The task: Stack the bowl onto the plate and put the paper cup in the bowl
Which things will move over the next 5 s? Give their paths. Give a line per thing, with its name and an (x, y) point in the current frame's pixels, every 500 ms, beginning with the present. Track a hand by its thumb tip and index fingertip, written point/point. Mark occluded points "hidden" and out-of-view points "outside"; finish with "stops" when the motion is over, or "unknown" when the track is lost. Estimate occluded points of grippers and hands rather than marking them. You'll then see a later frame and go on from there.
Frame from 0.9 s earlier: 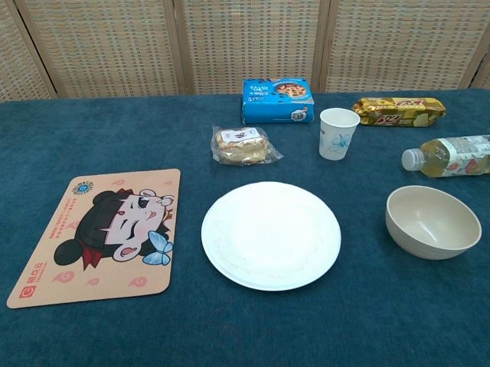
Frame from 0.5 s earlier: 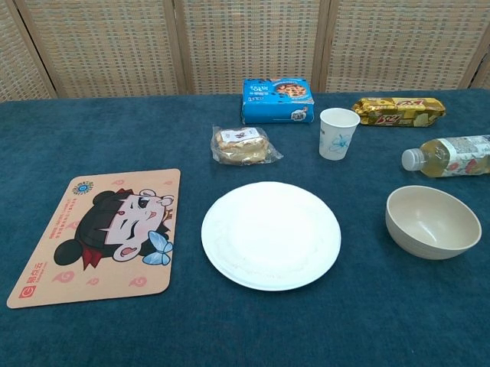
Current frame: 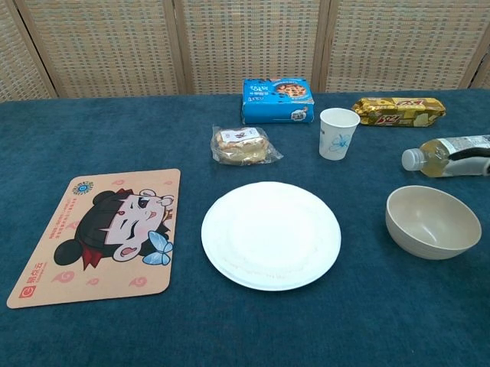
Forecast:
beige bowl: (433, 222) (433, 222) (385, 197) (325, 179) (262, 188) (243, 209) (259, 214) (273, 217) stops
five-fingered robot hand: (488, 245)/(443, 174) (463, 285)/(407, 228) (423, 230)/(396, 203) (365, 192)/(355, 183) (295, 196)/(285, 186) (273, 217)/(263, 207) (296, 217)/(269, 192) (328, 189)/(277, 128) (350, 138)/(317, 79) (351, 140)/(338, 108) (345, 143)/(341, 125)

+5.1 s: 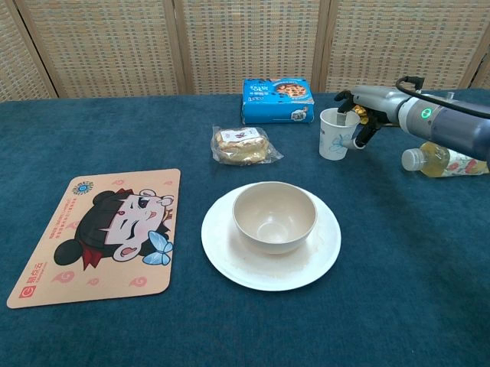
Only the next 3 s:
white paper cup with blue flower: (338, 134) (334, 115) (327, 109) (324, 155) (289, 191) (282, 203) (273, 208)
five-fingered robot hand: (343, 143)/(341, 127) (335, 129)/(336, 117) (333, 125)/(332, 113) (338, 175)/(335, 162) (302, 209)/(297, 197) (294, 220)/(291, 209) (292, 219)/(251, 196)

